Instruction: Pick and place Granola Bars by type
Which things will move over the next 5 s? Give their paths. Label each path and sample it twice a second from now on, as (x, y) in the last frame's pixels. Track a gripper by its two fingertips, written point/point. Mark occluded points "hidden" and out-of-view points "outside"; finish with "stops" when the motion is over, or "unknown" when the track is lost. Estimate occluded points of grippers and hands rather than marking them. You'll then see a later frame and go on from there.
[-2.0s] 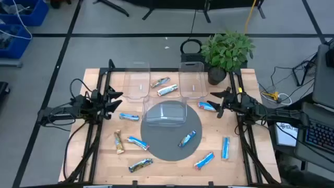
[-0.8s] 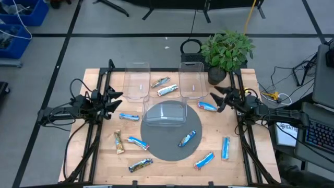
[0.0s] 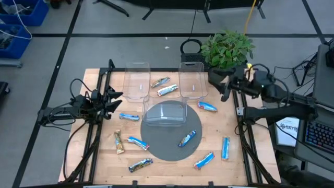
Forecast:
robot's right gripper: (209, 79)/(212, 70) (199, 98)/(198, 88) (197, 118)/(194, 108) (194, 128)/(189, 117) (195, 139)/(189, 129) (194, 138)/(188, 129) (195, 139)/(189, 130) (194, 140)/(188, 131) (194, 140)/(189, 131) (193, 139)/(190, 133) (192, 137)/(191, 134)

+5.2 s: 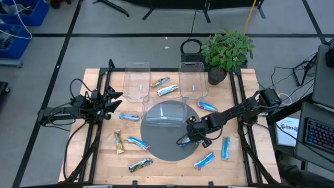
blue granola bar with picture wrapper: (188, 139) (189, 135) (179, 118) (174, 102) (175, 86) (174, 79) (174, 79) (169, 82) (169, 93) (169, 97) hidden
robot's right gripper: (193, 136)/(192, 135) (194, 133)/(194, 133) (184, 119)/(184, 119) (178, 105)/(178, 104) (179, 88)/(179, 88) (173, 88)/(173, 88) (175, 84)/(175, 84) (170, 89)/(170, 89) (171, 101)/(171, 101) (170, 108)/(170, 108) (169, 112)/(169, 112)

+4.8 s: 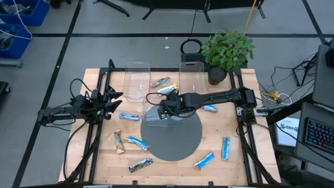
robot's right gripper: (169, 110)/(169, 110) (170, 113)/(170, 113) (169, 115)/(169, 115) (169, 116)/(169, 116) (169, 116)/(169, 116) (168, 117)/(170, 116) (167, 116)/(169, 115) (164, 111)/(165, 110) (164, 106)/(165, 105) (164, 102)/(166, 99) (171, 100)/(172, 93)

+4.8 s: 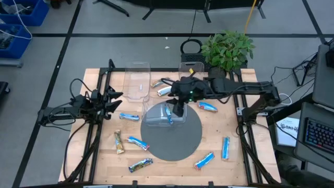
robot's right gripper: (167, 100)/(168, 95) (177, 100)/(179, 91) (189, 100)/(191, 90) (201, 121)/(200, 112) (210, 142)/(207, 133) (211, 155)/(207, 147) (210, 162)/(205, 154) (208, 161)/(204, 153) (210, 164)/(205, 156) (209, 166)/(205, 159) (208, 167)/(204, 161)

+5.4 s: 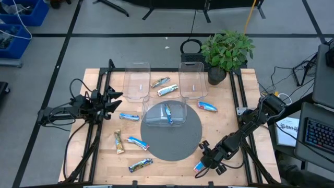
bright blue granola bar with pink end: (202, 163) (202, 155) (201, 147) (198, 128) (192, 94) (194, 75) hidden hidden hidden hidden hidden
robot's right gripper: (207, 165)/(204, 161) (205, 163)/(205, 163) (206, 153)/(206, 153) (199, 129)/(199, 129) (196, 93)/(196, 93) (198, 74)/(198, 74) (193, 70)/(193, 70) (195, 78)/(195, 78) (192, 85)/(193, 85) (194, 90)/(194, 90) (194, 90)/(194, 90)

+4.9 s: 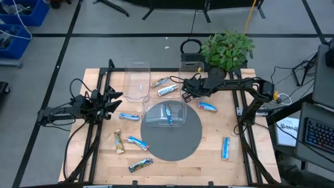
robot's right gripper: (194, 90)/(194, 90) (193, 91)/(195, 90) (192, 88)/(195, 87) (189, 82)/(191, 80) (198, 93)/(200, 91) (213, 106)/(214, 105) (218, 110)/(219, 107) (217, 110)/(220, 104) (215, 113)/(218, 106) (213, 112)/(215, 105) (211, 108)/(214, 101)

